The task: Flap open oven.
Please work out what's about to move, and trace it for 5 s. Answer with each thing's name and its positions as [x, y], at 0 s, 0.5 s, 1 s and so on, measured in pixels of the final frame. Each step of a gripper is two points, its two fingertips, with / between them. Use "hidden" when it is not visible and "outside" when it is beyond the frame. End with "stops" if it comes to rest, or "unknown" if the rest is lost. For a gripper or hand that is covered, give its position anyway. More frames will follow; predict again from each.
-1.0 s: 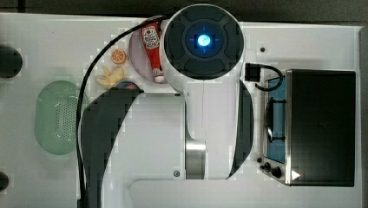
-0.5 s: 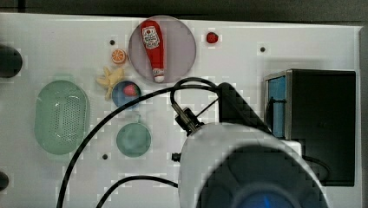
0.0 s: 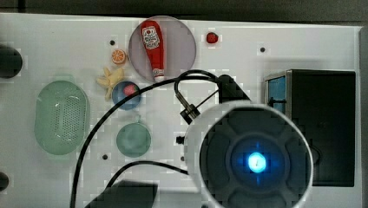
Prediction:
blue oven door with black handle: [275, 120] [275, 120] [275, 120] [275, 120] [275, 120] [275, 120] [275, 120] [271, 120] [253, 118] [245, 118] [244, 118]
gripper: [214, 144]/[202, 130] [236, 141]/[226, 130] [279, 123]/[268, 118] [294, 124]/[284, 122] [289, 127]/[279, 126] [287, 129]/[278, 127] [284, 126]/[275, 126] [269, 122]/[260, 122] [243, 118]/[235, 119] [225, 122]/[218, 122] [219, 111]/[212, 109]

